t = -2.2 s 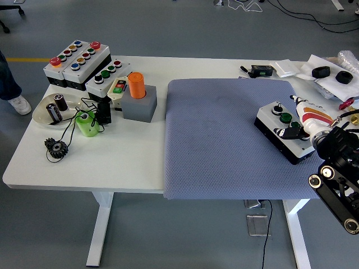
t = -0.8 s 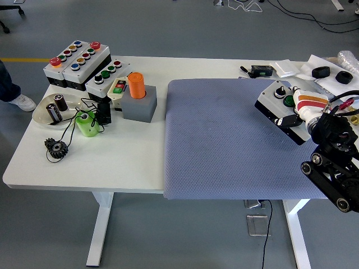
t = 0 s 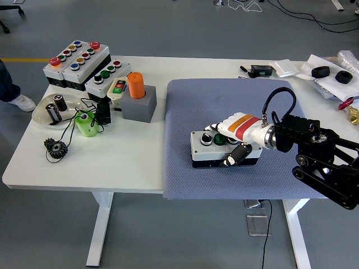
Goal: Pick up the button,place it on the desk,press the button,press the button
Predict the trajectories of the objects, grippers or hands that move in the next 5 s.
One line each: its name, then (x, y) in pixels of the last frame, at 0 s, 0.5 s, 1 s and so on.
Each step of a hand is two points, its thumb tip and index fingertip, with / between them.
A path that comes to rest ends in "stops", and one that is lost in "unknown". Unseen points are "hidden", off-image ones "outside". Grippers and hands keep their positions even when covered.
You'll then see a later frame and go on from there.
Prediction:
white and black button box: (226, 149) (240, 143) (245, 146) (241, 146) (241, 146) (241, 146) (241, 146) (241, 146) (241, 146) stops
five-fingered robot hand: (220, 164)/(205, 129) (232, 159)/(220, 124) (236, 161)/(228, 125) (240, 151)/(226, 111) (262, 123)/(255, 80) (272, 133)/(271, 118) (264, 144)/(260, 132) (262, 148)/(259, 134) (262, 148)/(259, 135) (261, 149)/(258, 136) (260, 151)/(257, 137)

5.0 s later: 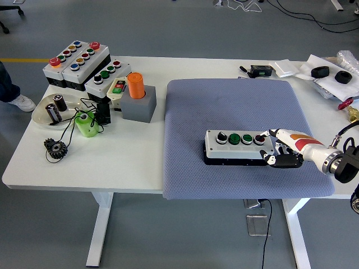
five-fingered robot hand: (260, 151)/(257, 137) (260, 152)/(256, 139) (262, 148)/(259, 136) (266, 146)/(263, 135) (266, 149)/(262, 137) (259, 144)/(255, 133) (254, 143)/(250, 132) (251, 149)/(247, 137) (274, 121)/(275, 105) (312, 72)/(323, 49) outside

